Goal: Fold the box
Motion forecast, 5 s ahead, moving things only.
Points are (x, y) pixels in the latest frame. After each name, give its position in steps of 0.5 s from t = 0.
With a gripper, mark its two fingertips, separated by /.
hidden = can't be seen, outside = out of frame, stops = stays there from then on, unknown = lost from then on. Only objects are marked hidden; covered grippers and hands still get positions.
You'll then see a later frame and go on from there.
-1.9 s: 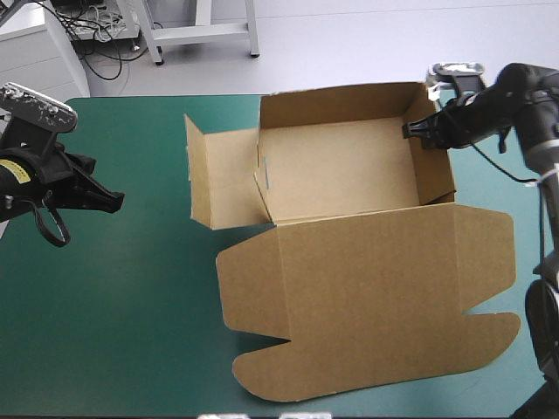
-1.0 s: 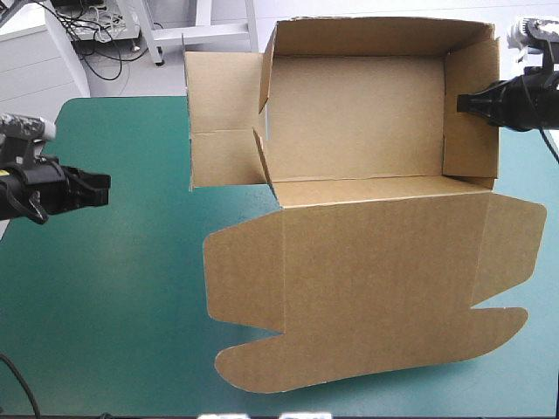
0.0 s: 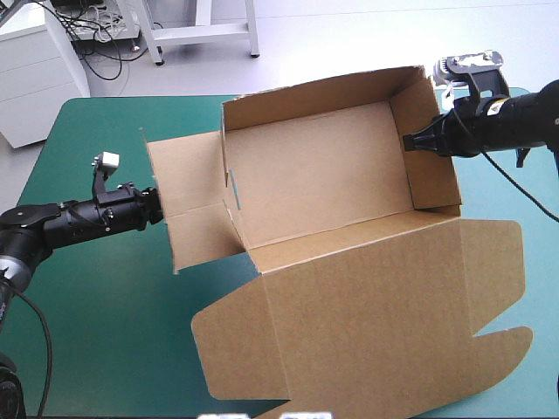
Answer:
brown cardboard box: (349, 246) (352, 246) (354, 247) (356, 247) (352, 244) (341, 242) (306, 238) (285, 236) (291, 229) (288, 231) (301, 272)
left gripper: (181, 207)/(181, 203) (201, 200)/(200, 195) (221, 193)/(220, 187) (240, 187)/(239, 180) (240, 188)/(239, 181) (238, 190)/(237, 182) (209, 168)/(209, 160) (204, 176)/(202, 170) (206, 183)/(201, 178) (204, 162)/(197, 160) (219, 190)/(212, 188)
right gripper: (428, 146)/(436, 144) (424, 145)/(432, 143) (420, 145)/(428, 143) (417, 144)/(424, 142) (414, 142)/(422, 140) (409, 140)/(417, 139) (380, 141)/(388, 141) (358, 141)/(366, 141) (364, 142)/(372, 141) (369, 148)/(376, 148) (375, 175)/(382, 175)

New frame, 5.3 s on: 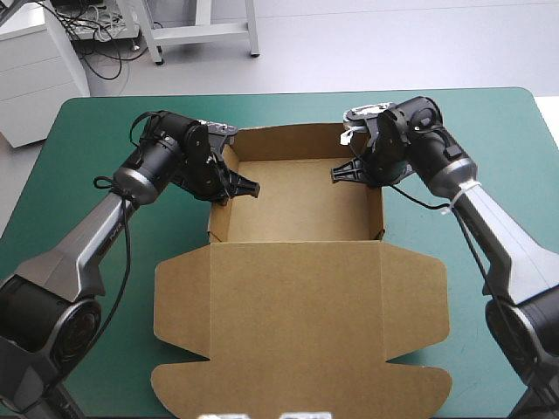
brown cardboard box: (300, 284) (289, 292) (286, 291) (284, 291) (284, 291) (284, 291) (285, 291) (297, 294) (338, 283) (406, 229) (459, 209)
left gripper: (225, 201)/(218, 200) (223, 208)/(216, 208) (237, 212)/(204, 203) (233, 228)/(189, 212) (200, 265)/(167, 242) (166, 302)/(144, 271) (143, 338)/(130, 302) (138, 365)/(127, 327) (138, 365)/(127, 328) (140, 366)/(130, 329) (141, 367)/(131, 330)
right gripper: (370, 184)/(377, 184) (359, 200)/(366, 200) (341, 207)/(372, 201) (332, 209)/(378, 201) (338, 206)/(383, 200) (344, 203)/(388, 199) (351, 202)/(381, 200) (357, 204)/(364, 203) (384, 191)/(391, 189) (486, 163)/(493, 164) (555, 153)/(557, 156)

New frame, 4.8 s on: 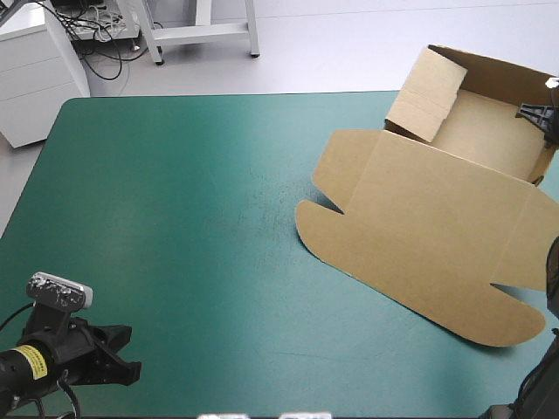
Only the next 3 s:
brown cardboard box: (447, 197) (468, 219) stops
left gripper: (141, 367)/(131, 330) (141, 367)/(131, 330) (140, 366)/(129, 329) (138, 364)/(126, 327) (135, 361)/(122, 323) (134, 359)/(119, 319) (156, 382)/(147, 342)
right gripper: (548, 146)/(555, 148) (556, 155)/(557, 164) (546, 142)/(557, 155) (519, 131)/(545, 140) (431, 169)/(476, 167) (442, 265)/(478, 240) (448, 364)/(473, 327)

